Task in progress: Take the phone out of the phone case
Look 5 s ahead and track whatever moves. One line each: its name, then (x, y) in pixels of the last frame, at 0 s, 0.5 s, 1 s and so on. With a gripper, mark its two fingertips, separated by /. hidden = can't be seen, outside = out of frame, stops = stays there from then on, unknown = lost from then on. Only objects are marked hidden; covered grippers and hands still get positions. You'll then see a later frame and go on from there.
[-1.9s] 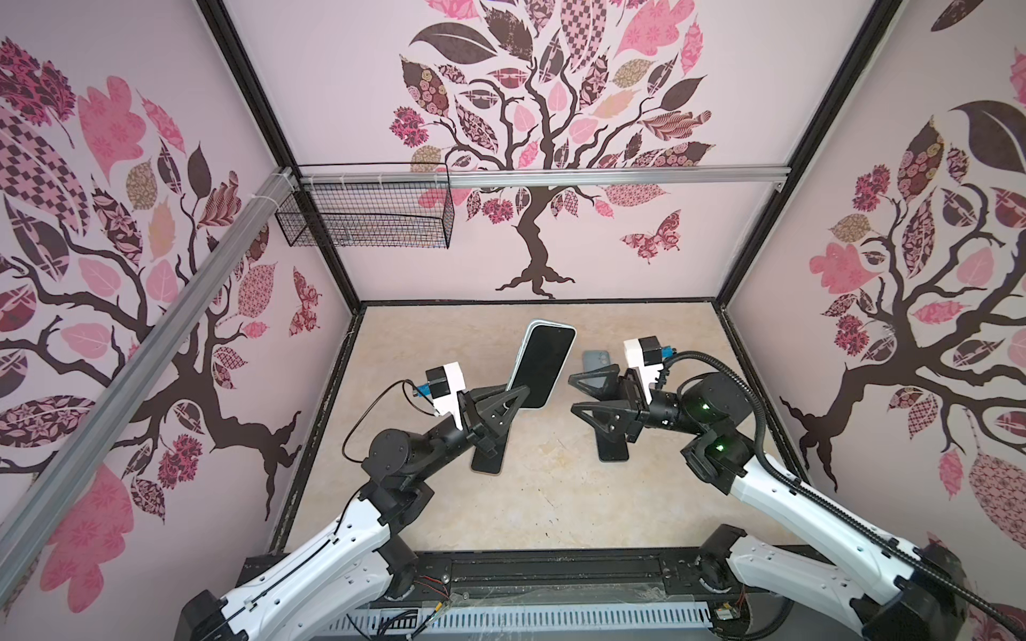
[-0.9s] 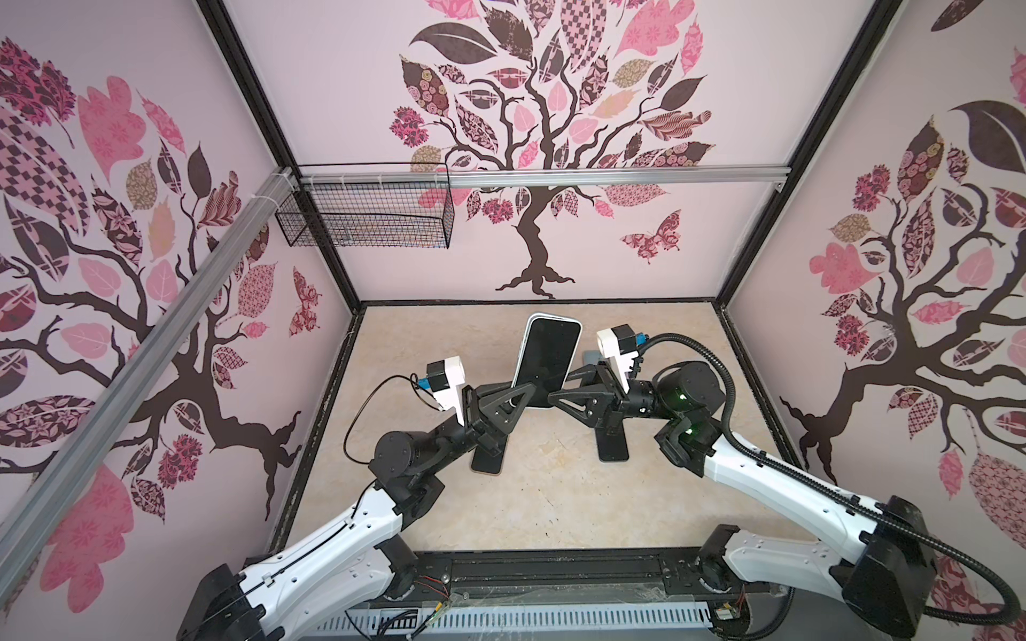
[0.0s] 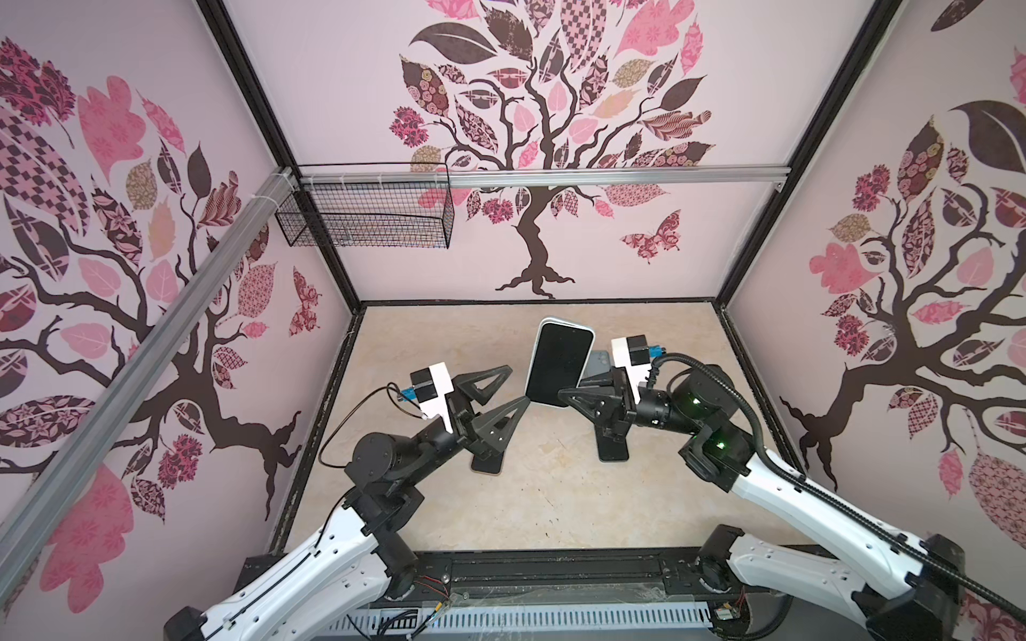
black phone: (559, 364) (572, 367) (575, 374) (569, 381) (569, 383) (573, 389) (575, 395) (573, 400) (577, 404) (576, 416) (564, 427)
light blue phone case: (559, 362) (574, 365) (577, 371) (571, 378) (571, 380) (575, 385) (579, 389) (576, 393) (579, 396) (579, 407) (567, 420)
robot's left gripper: (512, 370)/(528, 399) (523, 351)/(546, 393) (540, 357)/(556, 393) (542, 358)/(556, 391) (545, 362)/(556, 391) (551, 364)/(561, 391) (559, 370)/(567, 396) (562, 375)/(568, 398) (571, 399)/(571, 419) (570, 410)/(570, 412) (551, 429)/(551, 432)
robot's right gripper: (559, 393)/(559, 389) (576, 391)/(578, 386) (583, 393)/(585, 387) (581, 402)/(583, 396) (580, 405)/(581, 399) (581, 409)/(582, 404) (583, 415)/(584, 410) (583, 418)/(584, 412) (583, 423)/(583, 416) (582, 427)/(582, 420) (600, 428)/(610, 394)

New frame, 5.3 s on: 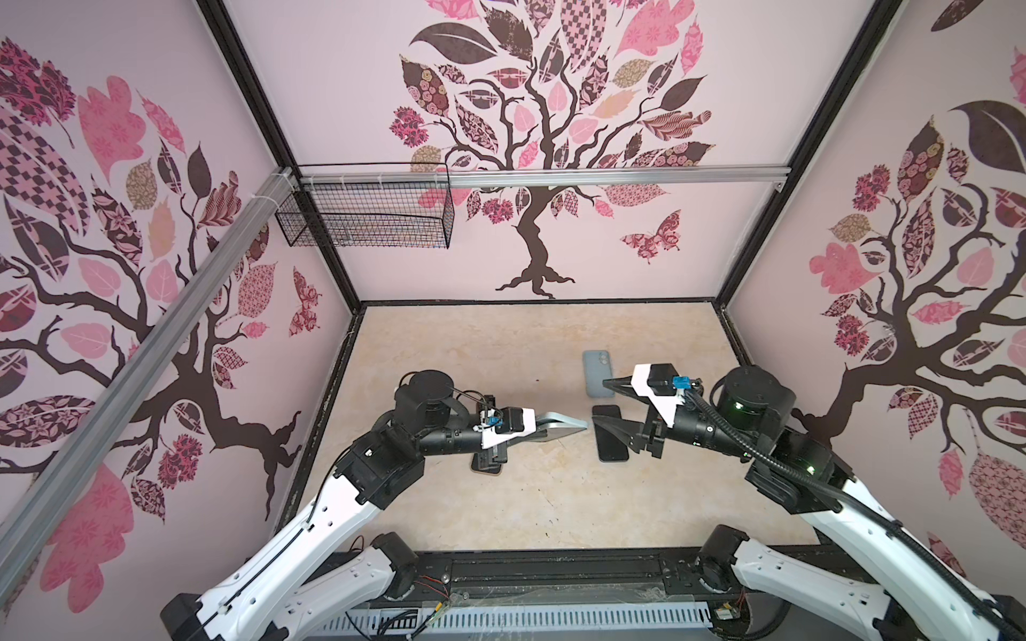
black phone: (553, 429) (546, 437) (541, 441) (541, 441) (544, 442) (542, 436) (525, 420) (506, 410) (482, 422) (474, 422) (475, 419)
light blue phone case: (555, 425) (547, 433) (543, 437) (543, 437) (551, 431) (562, 427) (567, 432) (568, 440) (552, 450) (545, 450) (544, 450)
robot's left gripper: (545, 429)/(545, 431) (543, 441)/(543, 443) (543, 443)/(543, 445) (540, 441)/(540, 443) (541, 440)/(541, 443) (548, 448)/(548, 450) (549, 435)/(550, 437) (501, 399)/(502, 399) (478, 415)/(479, 416) stops
robot's right gripper: (592, 417)/(602, 384) (568, 437)/(573, 408) (553, 438)/(558, 410) (556, 428)/(565, 404) (561, 428)/(565, 416) (583, 394)/(585, 392) (590, 396)/(592, 395) (585, 411)/(586, 410) (553, 418)/(561, 407) (559, 410)/(580, 403) (555, 438)/(575, 439)

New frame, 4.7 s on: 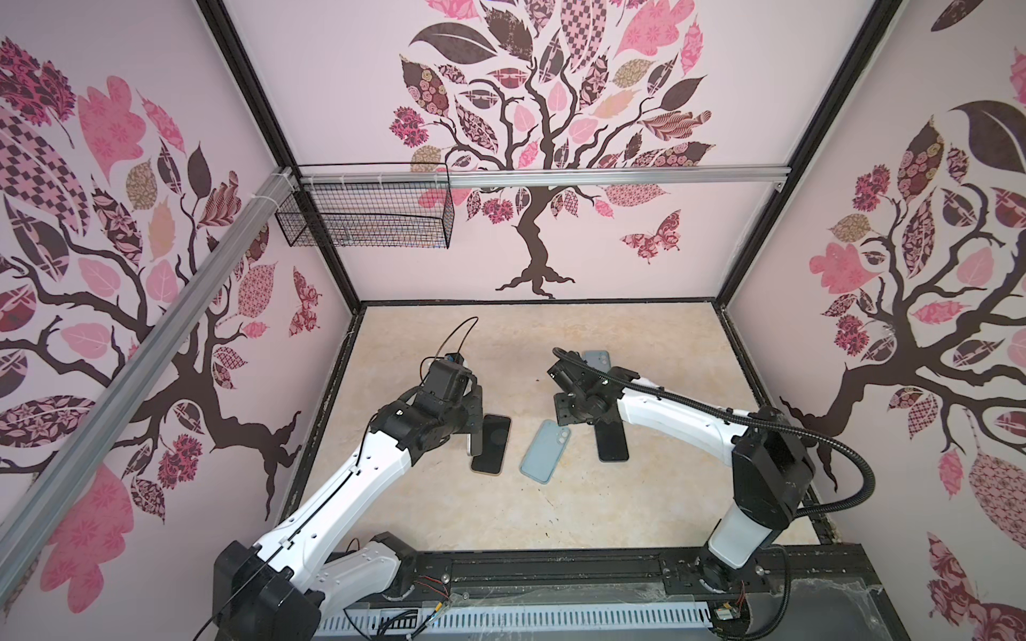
black phone: (475, 420) (472, 415) (464, 403) (467, 401) (476, 407) (505, 420) (513, 423) (516, 422) (522, 423) (541, 431) (552, 432)
light blue phone case: (545, 450) (543, 450) (543, 450) (543, 450) (549, 448) (556, 404) (560, 387) (562, 379) stops
robot's left gripper: (472, 409)/(473, 409) (463, 401)/(464, 400) (457, 394)/(458, 394) (459, 392)/(460, 391) (461, 396)/(462, 396) (499, 410)/(500, 410) (512, 414)/(513, 414) (512, 414)/(513, 413) (515, 409)/(516, 409) (536, 422)/(537, 422) (546, 422)/(547, 422)
robot's right gripper: (559, 412)/(581, 409) (552, 447)/(571, 448) (552, 454)/(567, 456) (555, 456)/(564, 457) (563, 450)/(564, 451) (576, 404)/(576, 404) (579, 370)/(580, 370) (578, 370)/(579, 370) (573, 371)/(581, 371) (591, 404)/(595, 405) (590, 431)/(590, 431)

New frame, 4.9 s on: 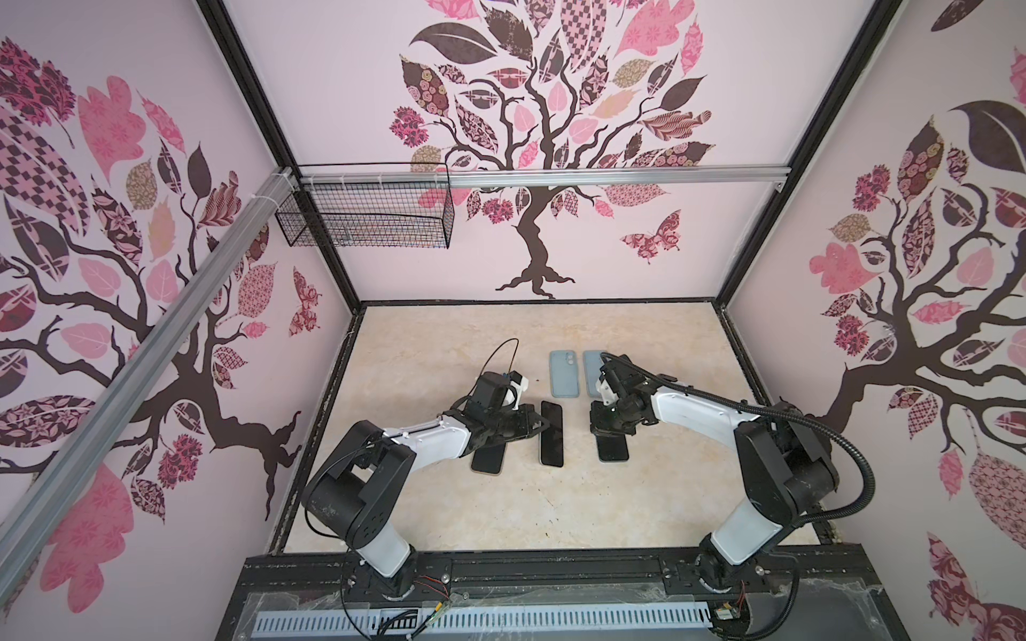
black phone: (551, 433) (555, 429) (556, 436) (562, 435) (569, 433) stops
robot's left gripper: (546, 424)/(547, 423) (548, 420)/(549, 420) (550, 426)/(551, 425) (558, 422)/(559, 421) (564, 425)/(565, 424) (566, 423)/(567, 423) (560, 429)/(566, 425) (561, 429)/(567, 425) (556, 429)/(565, 424) (552, 427)/(563, 421) (545, 396)/(558, 393)

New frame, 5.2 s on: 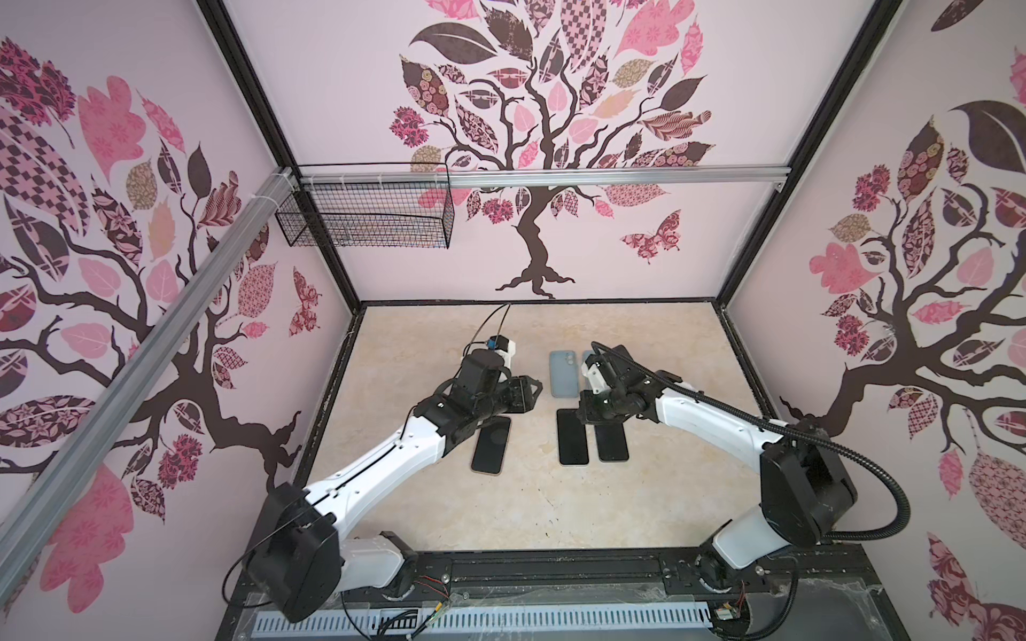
phone in pink case: (491, 444) (491, 444) (491, 444) (491, 444) (491, 444) (491, 444) (491, 444) (492, 444) (503, 425) (531, 428) (536, 428)
robot's left gripper: (525, 387)/(541, 386) (469, 435)/(502, 434) (469, 452)/(504, 453) (471, 455)/(506, 459) (473, 454)/(506, 459) (473, 453)/(506, 459) (476, 453)/(505, 459) (477, 453)/(504, 458) (487, 435)/(514, 440) (513, 432)/(537, 447) (523, 427)/(546, 445)
robot's right gripper: (576, 415)/(578, 415) (552, 408)/(563, 406) (557, 395)/(579, 390) (557, 398)/(579, 392) (556, 400)/(578, 394) (555, 401)/(577, 395) (556, 403)/(578, 398) (567, 401)/(598, 399) (572, 403)/(602, 406) (557, 397)/(583, 398) (554, 411)/(573, 409)

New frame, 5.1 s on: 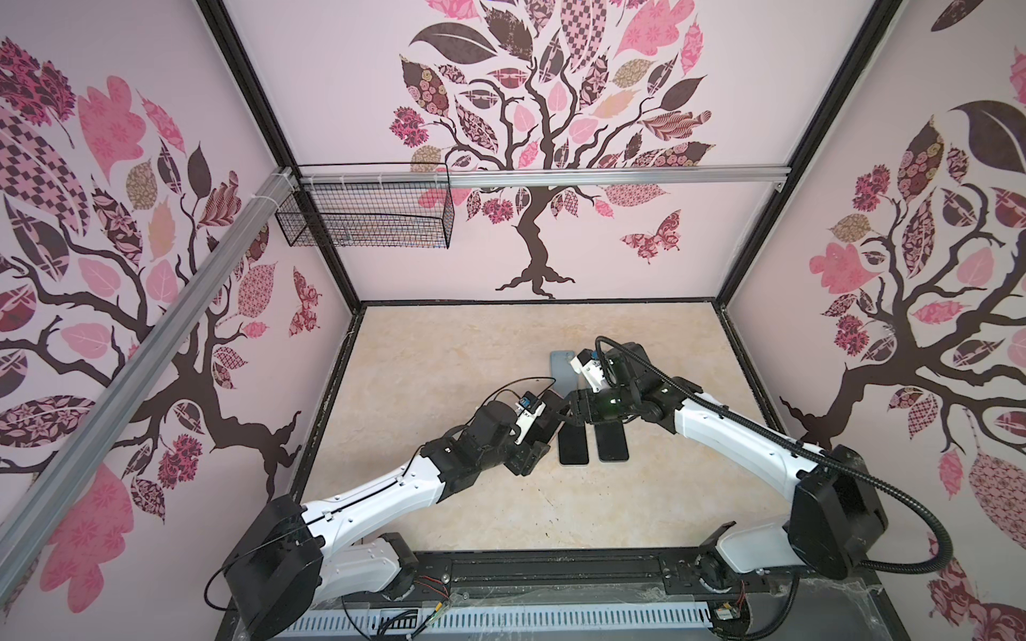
phone in pink case: (537, 428) (538, 429) (544, 421) (577, 386) (576, 387) (575, 387) (575, 387) (574, 386) (575, 392) (575, 397) (574, 401)
robot's left gripper: (524, 427)/(547, 446) (526, 429)/(548, 449) (523, 424)/(546, 444) (504, 388)/(538, 399) (517, 382)/(539, 390) (529, 389)/(544, 401) (549, 401)/(557, 414) (557, 407)/(560, 415) (559, 411)/(560, 414) (558, 415)/(559, 417) (554, 421)/(555, 424)
robot's right gripper: (553, 414)/(569, 413) (553, 416)/(560, 416) (554, 409)/(557, 409) (593, 376)/(597, 375) (596, 379)/(599, 377) (596, 374)/(596, 372) (596, 374)/(595, 371) (597, 379)/(596, 376) (598, 386)/(597, 383) (603, 393)/(596, 374) (603, 391)/(598, 369)

